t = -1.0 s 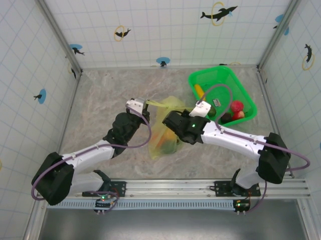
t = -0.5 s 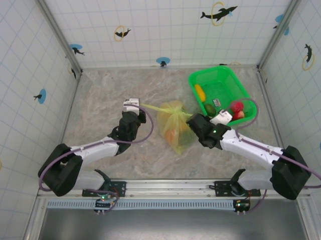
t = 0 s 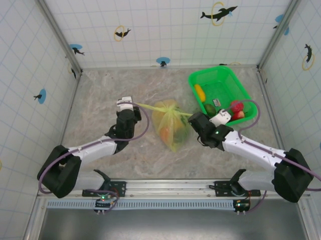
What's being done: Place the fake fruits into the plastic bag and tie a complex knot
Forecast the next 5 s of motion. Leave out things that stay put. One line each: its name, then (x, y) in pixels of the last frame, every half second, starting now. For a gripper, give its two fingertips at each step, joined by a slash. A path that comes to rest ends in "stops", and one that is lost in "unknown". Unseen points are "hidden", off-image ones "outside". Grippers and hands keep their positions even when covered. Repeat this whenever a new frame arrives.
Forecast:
green plastic basket: (222, 96) (222, 96) (222, 96) (222, 96) (222, 95) (224, 89) (223, 79) stops
yellow fake mango: (200, 92) (200, 92) (200, 92) (200, 92) (200, 92) (202, 87) (203, 75) stops
green fake avocado: (210, 110) (210, 110) (210, 110) (210, 110) (210, 109) (213, 104) (210, 87) (210, 84) stops
dark purple round fruit: (226, 118) (226, 118) (226, 118) (226, 118) (226, 116) (228, 109) (223, 91) stops
round red fruit: (237, 106) (237, 106) (237, 106) (237, 106) (237, 105) (238, 99) (231, 83) stops
red and yellow fruit: (238, 115) (238, 115) (238, 115) (238, 115) (238, 114) (240, 107) (234, 94) stops
robot's left gripper: (130, 101)/(130, 101) (126, 99)/(126, 99) (125, 98)/(140, 99) (112, 100)/(132, 99) (114, 112)/(133, 116) (115, 115)/(133, 119) (117, 113)/(135, 118) (97, 120)/(114, 118) (96, 126)/(112, 123) stops
robot's right gripper: (211, 119)/(211, 119) (205, 116)/(205, 116) (197, 114)/(206, 118) (200, 107)/(220, 108) (209, 132)/(228, 132) (212, 125)/(230, 127) (210, 105)/(227, 107) (222, 129)/(241, 131) (227, 117)/(244, 121) (222, 122)/(239, 124) (222, 123)/(239, 125)

